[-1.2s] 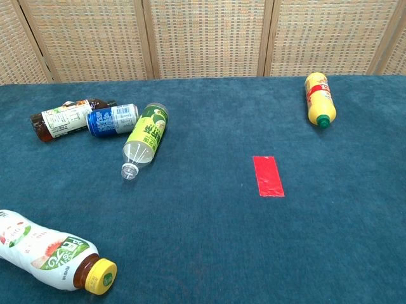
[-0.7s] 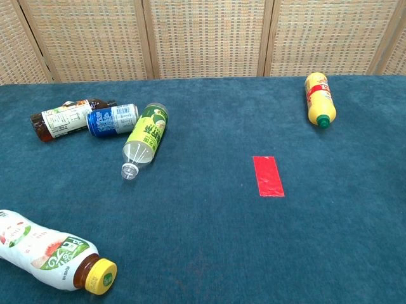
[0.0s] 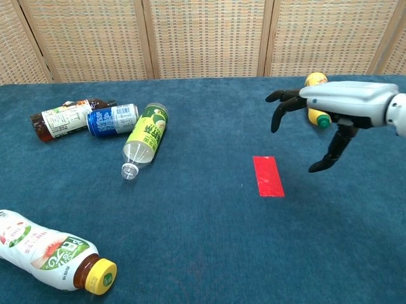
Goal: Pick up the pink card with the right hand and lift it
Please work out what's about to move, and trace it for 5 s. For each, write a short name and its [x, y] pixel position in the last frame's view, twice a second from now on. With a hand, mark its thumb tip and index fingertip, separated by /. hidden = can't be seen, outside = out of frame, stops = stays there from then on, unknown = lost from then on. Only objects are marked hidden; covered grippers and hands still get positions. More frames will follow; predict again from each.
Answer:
red and pink card: [268, 176] [268, 176] [268, 176] [268, 176] [268, 176] [268, 175] [268, 175] [267, 173] [266, 173] [266, 173] [267, 167]
right robot hand: [310, 170]/[273, 130] [283, 188]/[256, 157] [281, 200]/[256, 170] [274, 202]/[253, 173] [269, 178]/[250, 150] [269, 191]/[249, 163] [271, 196]/[254, 168] [271, 185]/[259, 166] [271, 182]/[264, 171] [270, 182]/[268, 177] [268, 164]/[267, 160]

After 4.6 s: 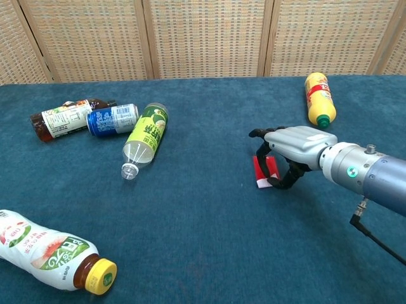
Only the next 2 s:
red and pink card: [266, 172] [267, 165] [271, 124] [225, 114] [189, 106]
right robot hand: [269, 180]/[268, 176] [268, 160]/[266, 156] [278, 103]/[277, 99] [241, 92]/[241, 87] [212, 82]/[211, 77]

